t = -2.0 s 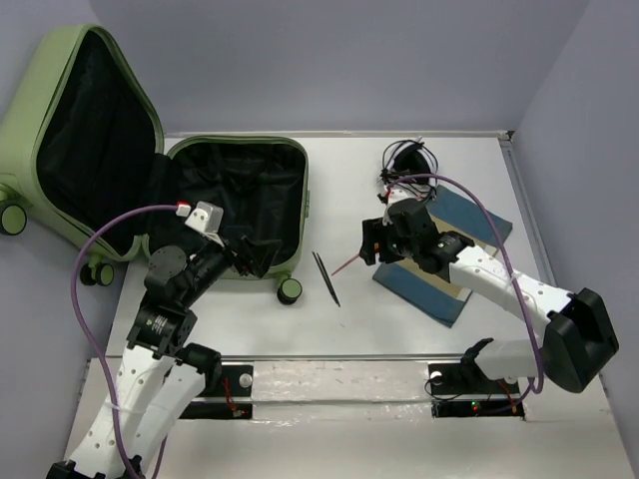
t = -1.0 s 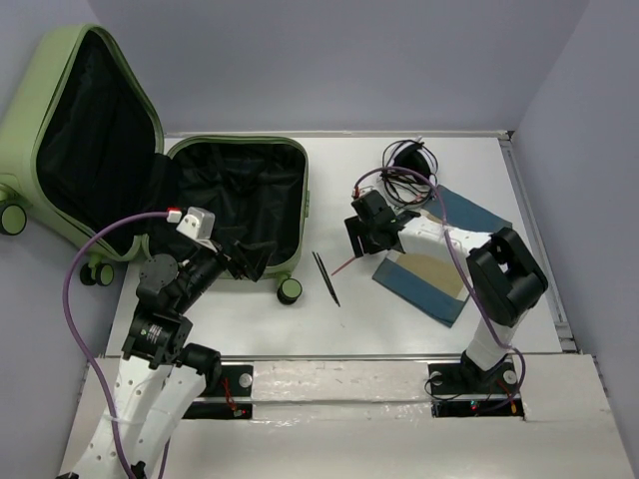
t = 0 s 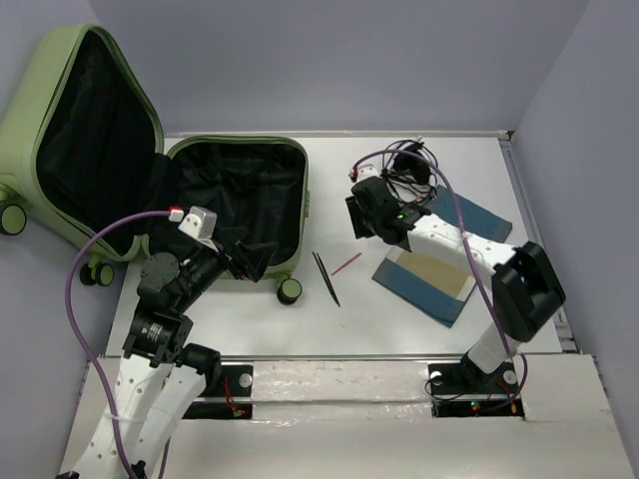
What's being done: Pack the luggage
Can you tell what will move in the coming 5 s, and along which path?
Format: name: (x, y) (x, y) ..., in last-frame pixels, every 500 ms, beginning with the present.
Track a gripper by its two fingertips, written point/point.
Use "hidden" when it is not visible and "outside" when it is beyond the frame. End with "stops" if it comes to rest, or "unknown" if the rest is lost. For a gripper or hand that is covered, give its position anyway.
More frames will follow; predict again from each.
black and white headphones with cable: (409, 171) (409, 171) (409, 171) (408, 171) (388, 161) (305, 135) (265, 180) (250, 198) stops
robot's left gripper: (249, 228)/(277, 241) (241, 225)/(271, 237) (242, 226)/(272, 238) (243, 225)/(272, 237) (243, 225)/(272, 237) (230, 224)/(262, 232) (225, 223)/(257, 231) (251, 225)/(277, 237) (357, 236)/(377, 246) (368, 253)/(392, 264) (384, 263)/(394, 268)
robot's right gripper: (357, 225)/(369, 221) (267, 198)/(296, 187) (387, 181)/(401, 181) (382, 185)/(395, 182) (385, 185)/(386, 184) (290, 171)/(290, 171) (244, 197)/(269, 176) (428, 183)/(437, 186) (494, 231)/(511, 252) (487, 224)/(496, 237) (485, 226)/(488, 231)

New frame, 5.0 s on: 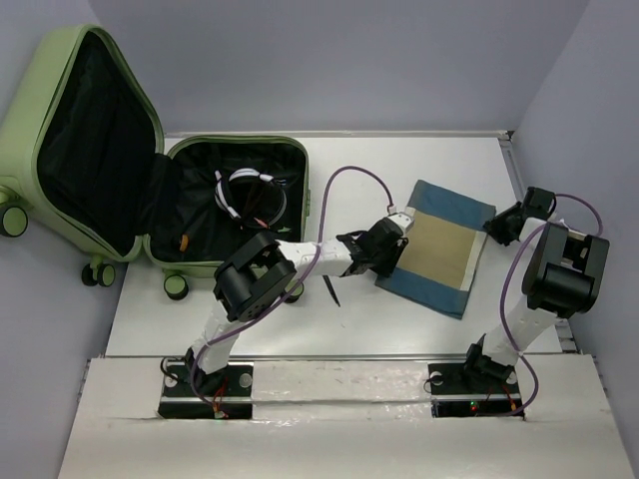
folded blue and tan cloth: (438, 249) (436, 249) (434, 245) (428, 237) (419, 239) (418, 239) (418, 240) (415, 244) (381, 213) (324, 174) (251, 196)
robot's left gripper: (385, 263)/(394, 268) (389, 266)/(389, 266) (396, 253)/(396, 253) (390, 243)/(390, 243) (382, 253)/(382, 253) (380, 256)/(380, 256) (382, 255)/(382, 255) (381, 255)/(381, 255) (376, 222)/(376, 222) (255, 150)/(255, 150) (170, 203)/(191, 187)
robot's right gripper: (485, 226)/(488, 231) (480, 230)/(480, 230) (482, 205)/(482, 205) (477, 203)/(490, 225) (445, 201)/(464, 215) (448, 208)/(464, 216) (448, 212)/(457, 214) (444, 215)/(444, 215) (444, 185)/(444, 185) (365, 130)/(365, 130) (289, 169)/(299, 171)

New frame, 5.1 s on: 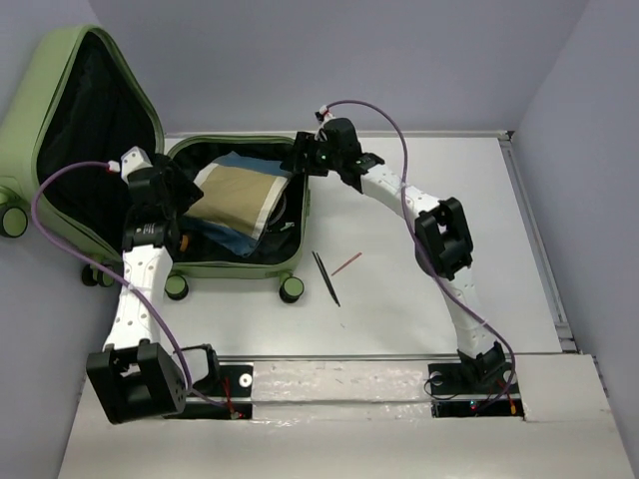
thin pink stick: (346, 263) (346, 263) (346, 263) (351, 261) (355, 259) (319, 228) (283, 208) (279, 244) stops
robot's left gripper: (166, 205)/(192, 185) (200, 189)/(233, 179) (226, 226)/(258, 235) (226, 234)/(258, 248) (226, 236)/(257, 250) (224, 235)/(256, 249) stops
robot's right gripper: (284, 165)/(302, 167) (316, 168)/(321, 168) (347, 251)/(369, 249) (340, 256)/(354, 257) (354, 253)/(356, 253) (363, 240)/(363, 240) (264, 193)/(280, 188) (333, 266)/(336, 265) (331, 273)/(335, 272) stops

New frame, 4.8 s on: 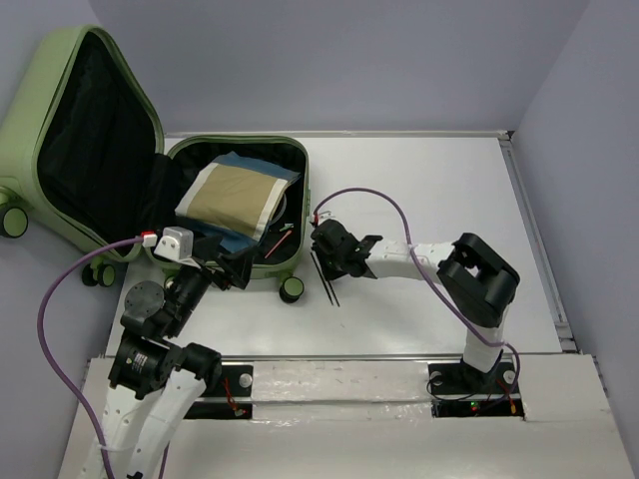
thin black stick: (327, 278) (333, 278) (336, 257) (259, 230) (230, 226) hidden hidden hidden hidden hidden hidden
thin black stick: (321, 278) (314, 281) (313, 281) (313, 281) (313, 281) (313, 281) (316, 280) hidden (344, 255) hidden hidden
robot's left gripper: (222, 234)/(255, 244) (223, 234)/(255, 244) (222, 234)/(255, 244) (221, 234)/(254, 243) (221, 234)/(254, 243) (223, 233)/(256, 242) (224, 233)/(256, 242) (215, 232)/(248, 236) (194, 236)/(228, 229) (131, 243)/(165, 218) (102, 264)/(133, 233)
robot's right gripper: (325, 271)/(328, 269) (330, 269)/(333, 268) (337, 251)/(337, 251) (238, 187)/(259, 179) (318, 255)/(326, 251) (312, 288)/(326, 280) (316, 283)/(319, 281) (344, 284)/(344, 284) (338, 244)/(338, 244) (241, 211)/(265, 198) (335, 226)/(352, 221)

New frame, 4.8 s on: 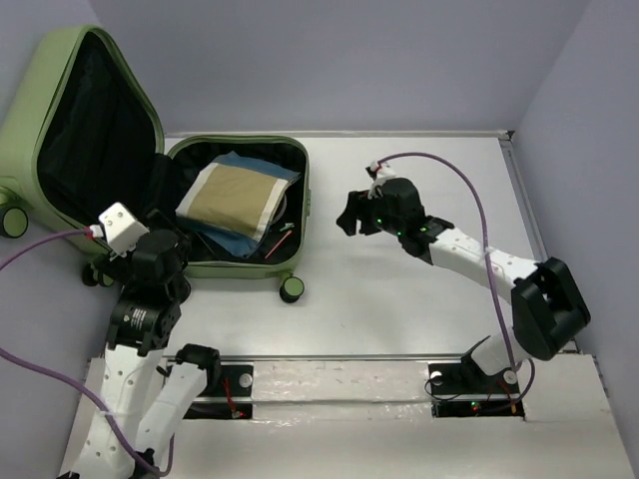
green hard-shell suitcase: (152, 172) (154, 171) (155, 170) (191, 173) (216, 186) (230, 198) (232, 198) (234, 198) (255, 200) (294, 202) (308, 206)
robot's left gripper: (129, 256)/(162, 229) (74, 234)/(101, 202) (78, 218)/(78, 218) (155, 206)/(156, 205) (225, 214)/(264, 225) (260, 158)/(286, 162) (144, 137)/(144, 137) (133, 173)/(133, 173) (163, 203)/(163, 203) (217, 238)/(217, 238) (223, 192)/(226, 191)
robot's right gripper: (333, 222)/(352, 218) (329, 230)/(343, 224) (328, 232)/(342, 226) (316, 227)/(335, 229) (319, 219)/(337, 223) (351, 220)/(352, 220) (354, 221)/(354, 221) (349, 220)/(349, 220) (329, 196)/(334, 196) (359, 167)/(367, 167) (349, 132)/(359, 131)

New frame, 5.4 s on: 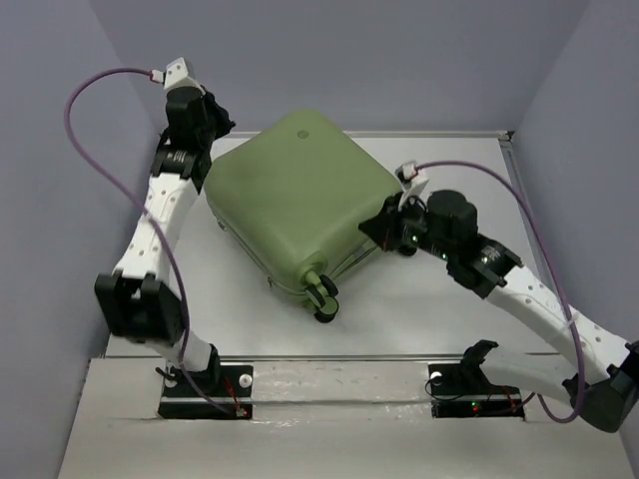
green hard-shell suitcase: (306, 206) (306, 206) (306, 203) (309, 201) (312, 199) (316, 197) (318, 196) (317, 195) (314, 193) (308, 194) (306, 194)
robot's left gripper: (224, 111)/(224, 111) (202, 122)/(204, 121) (233, 169)/(233, 168) (213, 213)/(213, 213) (258, 275)/(258, 275) (280, 267)/(280, 267) (210, 168)/(233, 158) (226, 151)/(244, 142) (227, 182)/(241, 172) (213, 195)/(230, 182) (205, 142)/(235, 129)
robot's right gripper: (361, 222)/(361, 222) (379, 275)/(379, 275) (371, 246)/(371, 246) (377, 213)/(377, 213) (332, 128)/(350, 131) (333, 122)/(346, 123) (397, 209)/(397, 209) (393, 237)/(393, 237) (382, 216)/(382, 216) (381, 196)/(391, 197) (384, 230)/(384, 230)

